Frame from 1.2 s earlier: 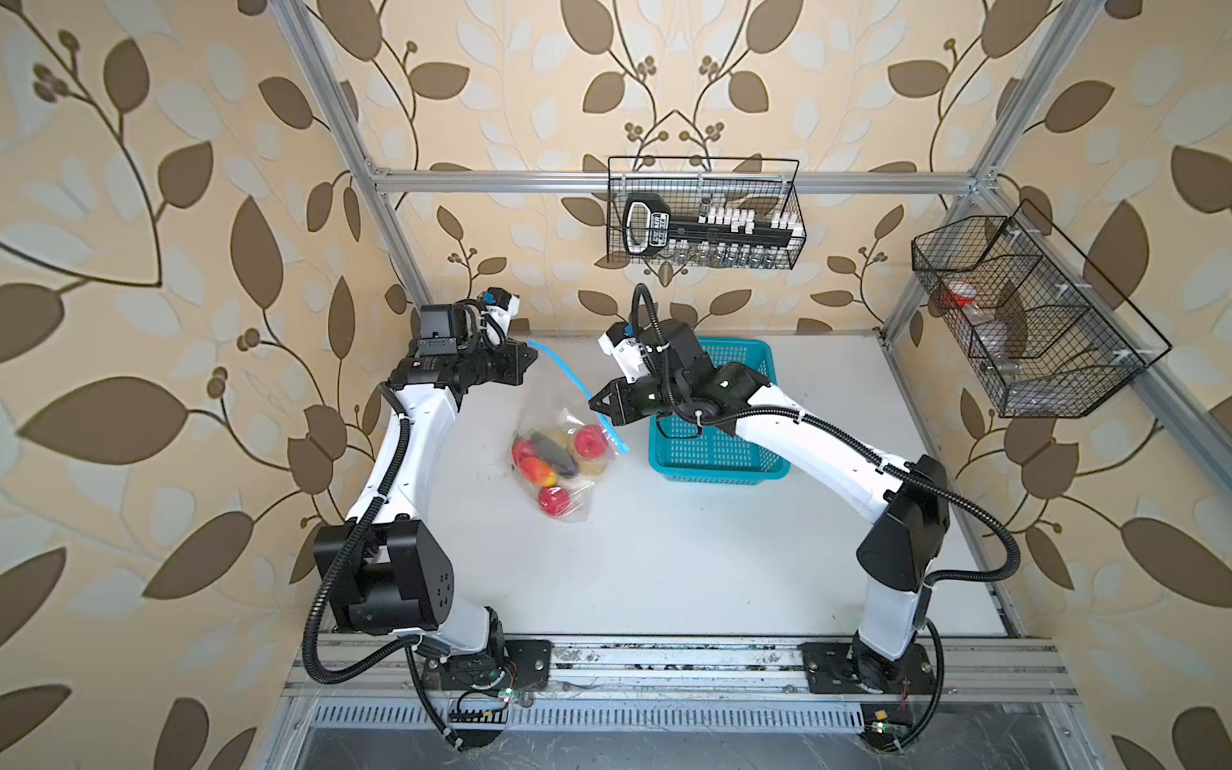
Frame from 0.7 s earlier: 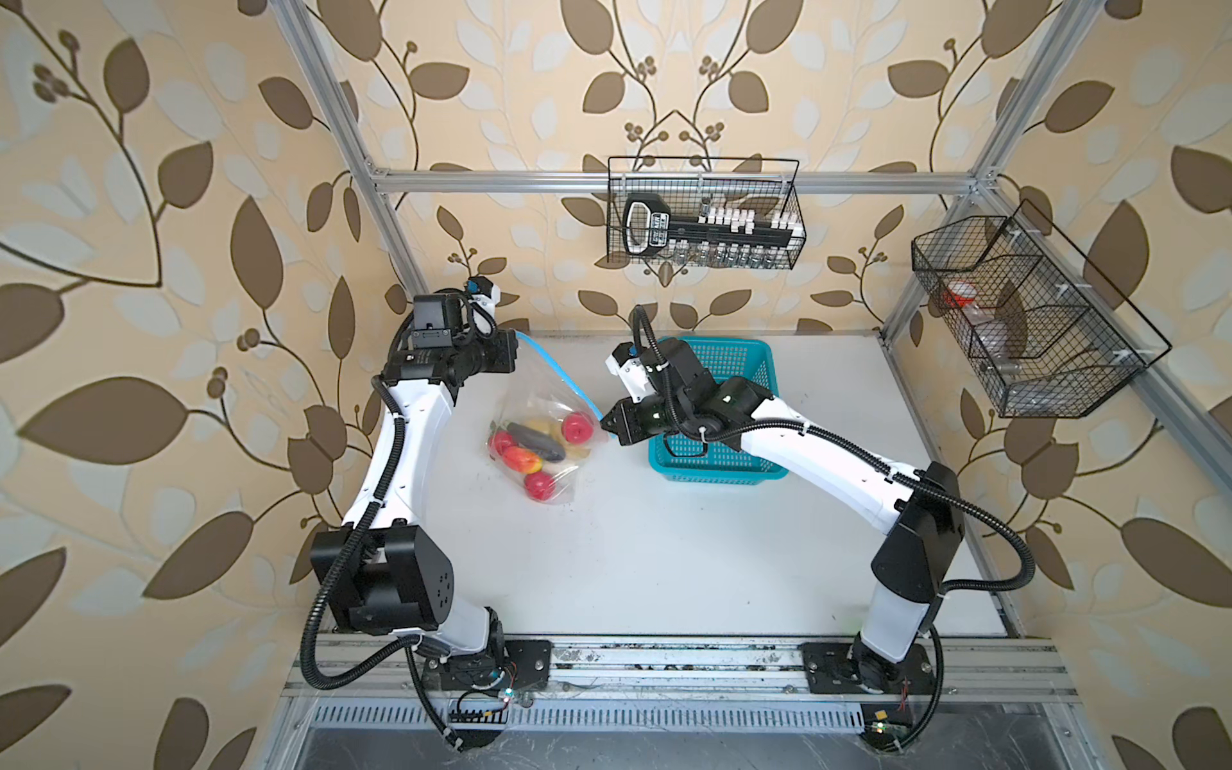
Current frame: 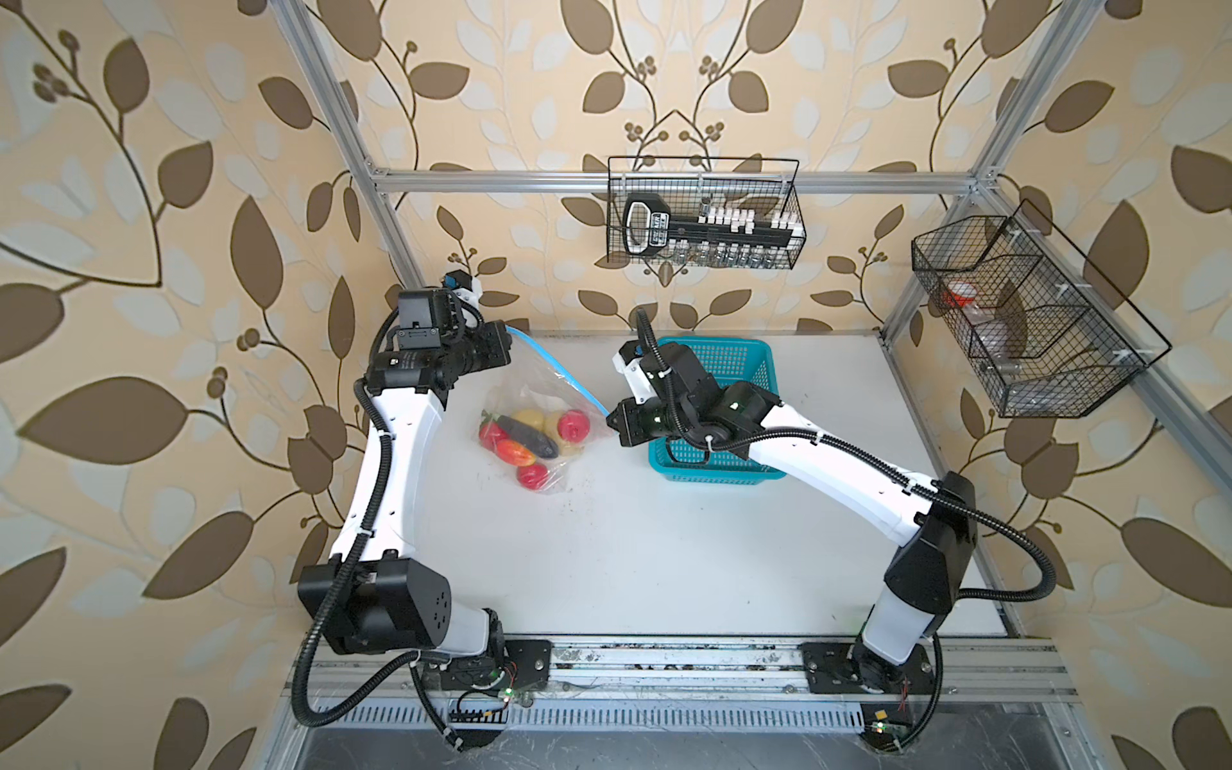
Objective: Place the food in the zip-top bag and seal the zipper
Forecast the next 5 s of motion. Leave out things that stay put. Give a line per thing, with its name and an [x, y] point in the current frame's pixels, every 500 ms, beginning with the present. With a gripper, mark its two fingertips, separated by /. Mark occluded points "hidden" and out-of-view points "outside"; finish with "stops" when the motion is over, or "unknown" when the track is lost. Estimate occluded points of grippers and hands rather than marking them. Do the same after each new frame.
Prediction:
clear zip-top bag of toy food: [537, 418] [547, 404] [549, 424] [562, 444] [575, 452] [578, 442] [582, 431] stops
robot's left gripper: [507, 338]/[507, 338] [501, 334]/[501, 334] [493, 361]/[493, 360] [485, 389]/[486, 389] [499, 405]/[499, 404] [511, 378]/[511, 378] [522, 378]/[522, 378] [497, 382]/[523, 363] [486, 385]/[519, 361] [473, 377]/[509, 351] [463, 392]/[504, 369]
robot's right gripper: [609, 422]/[611, 421] [620, 403]/[623, 402] [631, 400]/[634, 399] [636, 401]/[639, 400] [632, 393]/[634, 392] [625, 366]/[627, 366] [623, 369]/[625, 369] [631, 351]/[652, 354] [622, 338]/[658, 343] [647, 309]/[689, 314] [690, 341]/[735, 347]

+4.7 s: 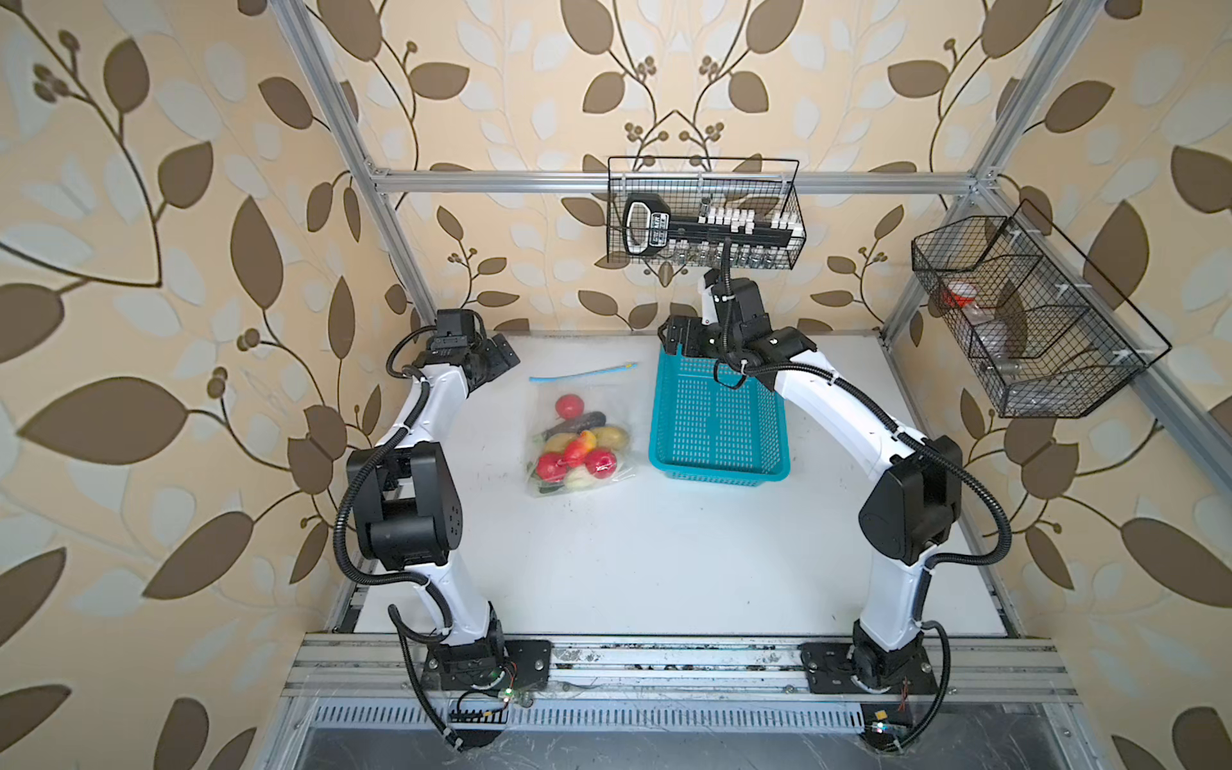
robot's left gripper: [470, 379]/[507, 354] [461, 400]/[504, 380] [467, 431]/[510, 414] [468, 450]/[511, 433] [467, 452]/[510, 435] [464, 457]/[507, 440] [460, 459]/[503, 441] [466, 458]/[509, 443] [485, 455]/[530, 448] stops
robot's right gripper: [660, 330]/[703, 334] [709, 360]/[754, 366] [747, 393]/[797, 397] [773, 431]/[825, 431] [789, 445]/[843, 446] [808, 452]/[863, 457] [821, 452]/[875, 461] [817, 448]/[870, 457] stops

